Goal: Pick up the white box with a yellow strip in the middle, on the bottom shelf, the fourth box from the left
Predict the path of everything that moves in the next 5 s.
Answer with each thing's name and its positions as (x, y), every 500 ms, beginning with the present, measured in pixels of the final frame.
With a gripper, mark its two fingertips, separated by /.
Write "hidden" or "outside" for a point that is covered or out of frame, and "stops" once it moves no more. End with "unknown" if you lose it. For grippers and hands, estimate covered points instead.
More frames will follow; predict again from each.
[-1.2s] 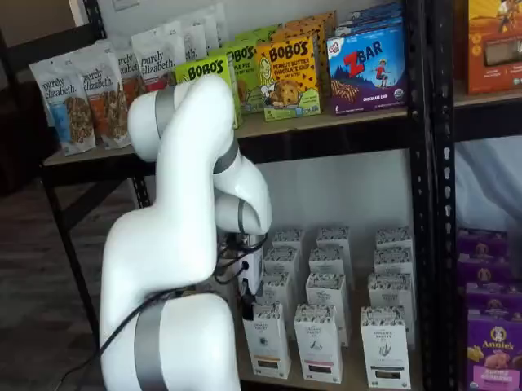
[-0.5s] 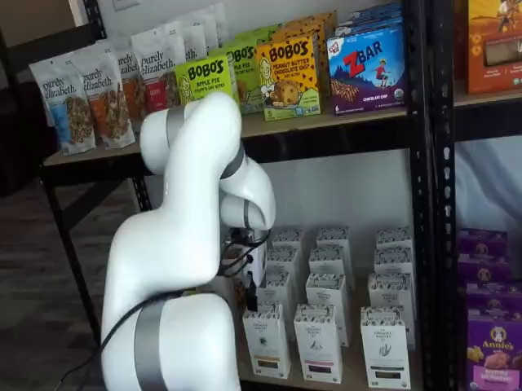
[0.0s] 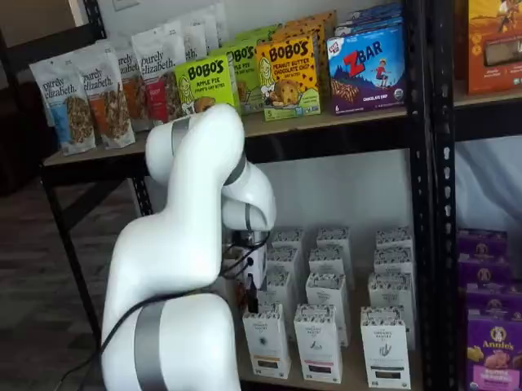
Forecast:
gripper: (253, 303)/(261, 283) (256, 307)/(263, 287) (259, 311)/(266, 290) (260, 315)/(267, 295) (258, 321)/(265, 300) (258, 325)/(265, 303) (258, 326)/(265, 305) (259, 326)/(265, 309) stops

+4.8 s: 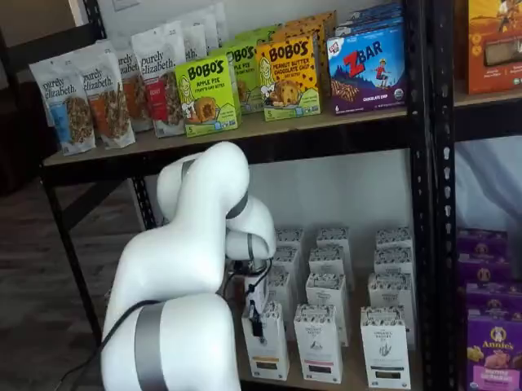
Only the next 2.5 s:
white box with yellow strip: (265, 342) (263, 342) (260, 347) (254, 352) (247, 356) (241, 361)
gripper: (258, 324)/(262, 311) (256, 324)/(261, 311) (252, 328)/(257, 315) (246, 334)/(251, 320) (241, 340)/(247, 325) (231, 348)/(237, 331)

